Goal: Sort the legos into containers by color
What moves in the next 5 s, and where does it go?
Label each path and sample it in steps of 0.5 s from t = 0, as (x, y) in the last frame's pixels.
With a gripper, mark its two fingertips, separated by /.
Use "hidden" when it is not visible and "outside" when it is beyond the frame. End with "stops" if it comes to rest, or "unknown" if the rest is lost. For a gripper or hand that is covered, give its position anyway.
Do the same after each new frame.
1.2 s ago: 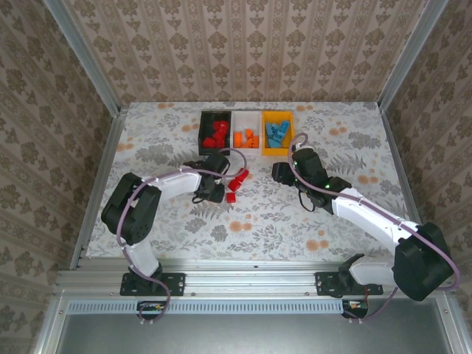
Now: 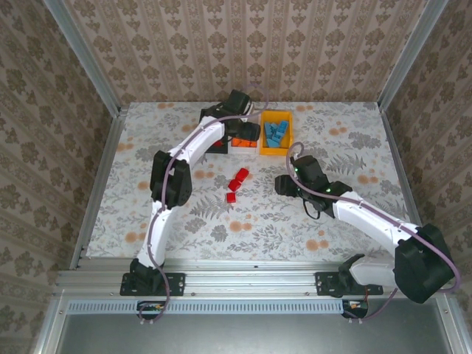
red lego brick: (231, 198) (231, 198) hidden hidden hidden hidden (219, 134) hidden hidden hidden hidden
robot's left gripper: (237, 131)/(254, 135) (198, 157)/(223, 157) (172, 211)/(192, 201) (171, 223)/(189, 210) (173, 225)/(191, 212) (176, 220)/(194, 208) (177, 215)/(196, 204) (177, 214)/(196, 202) (177, 216)/(197, 204) (175, 208)/(195, 196) (177, 204)/(197, 193)
robot's right gripper: (279, 182)/(295, 181) (236, 200)/(254, 194) (226, 197)/(235, 195) (220, 174)/(227, 172) (209, 130)/(218, 127) (200, 136)/(216, 128) (224, 163)/(244, 160) (225, 184)/(244, 185) (231, 182)/(239, 182) (212, 168)/(219, 167) (215, 134)/(221, 132)

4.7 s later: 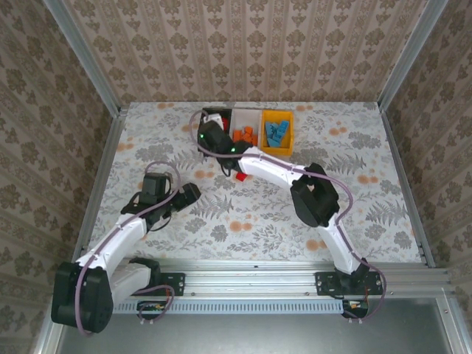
red lego brick: (242, 175) (242, 175) (242, 175) hidden hidden (220, 139) stops
robot's left gripper: (177, 204)/(196, 193) (178, 205)/(198, 194) (183, 204)/(202, 194) (226, 173)/(244, 176) (238, 172)/(247, 176) (227, 140)/(233, 142) (213, 120)/(224, 120) (190, 120)/(217, 121) (161, 165)/(191, 167) (134, 178)/(161, 175) (138, 173)/(163, 171)
robot's right gripper: (207, 140)/(214, 139) (208, 131)/(221, 127) (221, 143)/(240, 138) (294, 171)/(316, 175) (308, 175)/(328, 181) (306, 175)/(326, 180) (303, 177)/(322, 182) (292, 173)/(317, 175) (291, 163)/(320, 158) (307, 179)/(335, 171) (309, 175)/(334, 171)

